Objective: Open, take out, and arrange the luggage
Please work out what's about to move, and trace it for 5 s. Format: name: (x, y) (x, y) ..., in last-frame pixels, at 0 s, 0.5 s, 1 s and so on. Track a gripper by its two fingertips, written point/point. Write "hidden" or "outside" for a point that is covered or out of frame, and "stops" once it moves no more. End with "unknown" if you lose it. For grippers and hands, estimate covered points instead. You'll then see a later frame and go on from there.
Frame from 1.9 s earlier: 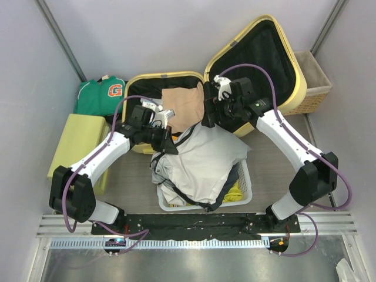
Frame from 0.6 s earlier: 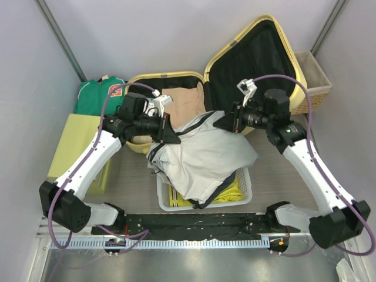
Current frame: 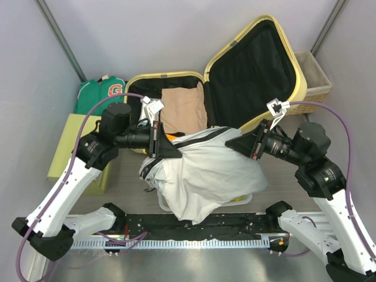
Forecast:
grey zip jacket: (203, 171) (205, 181) (206, 177) (206, 175) (206, 175) (206, 176) (205, 178) (205, 177) stops
robot's left gripper: (181, 153)/(182, 153) (188, 160)/(188, 160) (192, 151)/(193, 151) (193, 150)/(194, 150) (173, 128)/(191, 132) (181, 159)/(189, 159) (181, 153)/(197, 156) (155, 141)/(175, 142) (147, 143)/(166, 142) (147, 144)/(166, 143) (144, 143)/(163, 142)
robot's right gripper: (226, 141)/(228, 140) (228, 153)/(229, 153) (230, 149)/(232, 150) (230, 152)/(233, 152) (232, 138)/(247, 140) (224, 175)/(228, 176) (220, 169)/(231, 171) (207, 180)/(212, 178) (190, 208)/(193, 204) (184, 198)/(188, 194) (184, 193)/(190, 190)

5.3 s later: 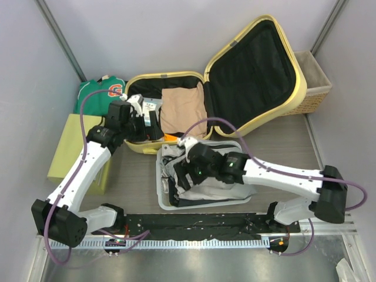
peach cloth: (184, 110) (184, 110) (184, 110) (184, 110) (184, 110) (184, 110) (183, 111) (177, 112) (172, 113) (172, 113) (180, 111)
white flat packet: (150, 112) (150, 112) (150, 112) (150, 112) (149, 113) (149, 113) (149, 112) (145, 114) (142, 115) stops
robot's left gripper: (144, 135)/(163, 134) (150, 119)/(168, 116) (158, 115)/(174, 112) (160, 110)/(175, 107) (162, 113)/(176, 110) (171, 113)/(172, 113) (171, 103)/(172, 103) (156, 111)/(156, 111) (152, 108)/(152, 108) (153, 109)/(153, 109) (155, 109)/(156, 108)
robot's right gripper: (179, 182)/(194, 172) (183, 114)/(199, 111) (185, 115)/(201, 112) (186, 119)/(201, 117) (186, 121)/(200, 119) (187, 121)/(201, 119) (189, 112)/(205, 111) (185, 108)/(201, 107) (179, 113)/(194, 112) (177, 113)/(184, 112) (181, 109)/(182, 109)

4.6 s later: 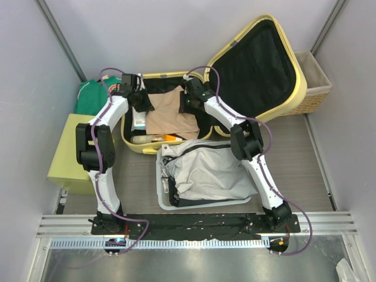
peach cloth: (172, 113) (180, 111) (189, 109) (197, 107) (212, 137) (206, 156) (198, 167) (198, 168) (199, 169) (201, 172) (203, 176)
robot's left gripper: (153, 109)/(153, 109) (156, 108)/(157, 108) (161, 89)/(162, 89) (183, 107)/(184, 107) (204, 153)/(204, 153) (213, 168)/(213, 168) (208, 177)/(209, 177) (202, 180)/(225, 187) (192, 173)/(210, 176) (195, 186)/(213, 189) (183, 158)/(202, 161)
robot's right gripper: (179, 112)/(184, 112) (181, 107)/(181, 107) (183, 90)/(183, 90) (200, 98)/(200, 98) (217, 124)/(218, 123) (210, 136)/(210, 136) (194, 151)/(195, 150) (195, 138)/(211, 127) (208, 169)/(214, 166) (211, 178)/(222, 176) (208, 155)/(216, 152)

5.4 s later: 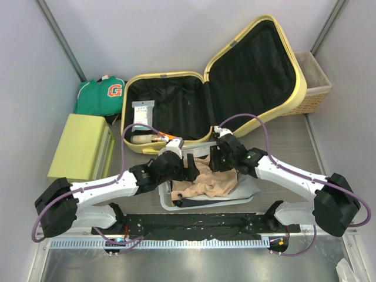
grey zip jacket: (209, 176) (225, 175) (226, 175) (251, 173) (272, 170) (277, 169) stops
peach cloth: (204, 178) (220, 176) (219, 176) (245, 172) (267, 167) (271, 165) stops
white plastic basket: (206, 176) (221, 175) (222, 175) (246, 174) (267, 172) (271, 170) stops
yellow garment: hidden (222, 186) (222, 186) (245, 185) (267, 182) (270, 181) stops
robot's left gripper: (183, 171)/(199, 173) (194, 166)/(213, 172) (164, 172)/(182, 171) (194, 180)/(210, 181) (231, 176)/(246, 178) (209, 166)/(225, 172) (157, 122)/(178, 125) (133, 102)/(153, 99) (117, 100)/(135, 91) (98, 114)/(117, 103) (91, 122)/(112, 112)
robot's right gripper: (212, 167)/(219, 165) (221, 162)/(235, 160) (212, 156)/(228, 151) (211, 153)/(227, 149) (226, 147)/(244, 144) (224, 142)/(243, 138) (206, 137)/(224, 133) (185, 116)/(201, 113) (163, 113)/(174, 113) (134, 128)/(143, 127) (120, 145)/(129, 145)

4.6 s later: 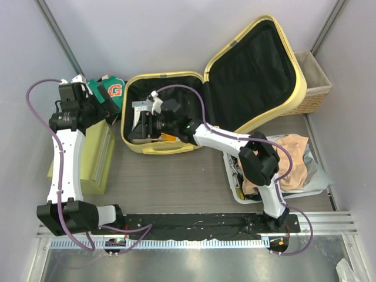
robot's left gripper: (99, 118)/(118, 107) (89, 128)/(109, 118) (86, 132)/(104, 120) (83, 130)/(101, 118) (83, 130)/(99, 117) (83, 129)/(100, 116) (84, 129)/(100, 116) (83, 129)/(99, 116) (82, 129)/(98, 116) (81, 129)/(97, 115) (85, 131)/(102, 118)
robot's right gripper: (130, 136)/(139, 136) (116, 148)/(124, 148) (108, 149)/(114, 149) (105, 146)/(111, 147) (102, 151)/(108, 152) (100, 152)/(105, 153) (99, 152)/(103, 153) (101, 152)/(103, 153) (107, 153)/(109, 153) (114, 154)/(116, 155) (118, 155)/(120, 155)

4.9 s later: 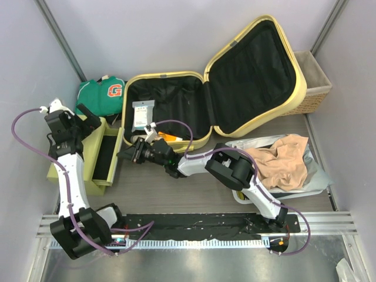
yellow-green drawer cabinet: (84, 155) (80, 155) (75, 155) stops
robot's left gripper: (82, 130)/(99, 118) (104, 133)/(122, 123) (104, 141)/(121, 130) (93, 147)/(110, 135) (91, 146)/(109, 134) (91, 146)/(107, 133) (90, 146)/(106, 133) (91, 145)/(106, 132) (86, 145)/(103, 132) (80, 125)/(100, 112) (91, 125)/(109, 112)
robot's right gripper: (118, 155)/(120, 155) (122, 158)/(123, 158) (114, 154)/(120, 153) (106, 160)/(115, 159) (98, 160)/(107, 159) (99, 159)/(102, 159) (108, 159)/(112, 159) (111, 158)/(115, 158) (124, 152)/(134, 147) (154, 107)/(165, 108) (147, 123)/(157, 124)

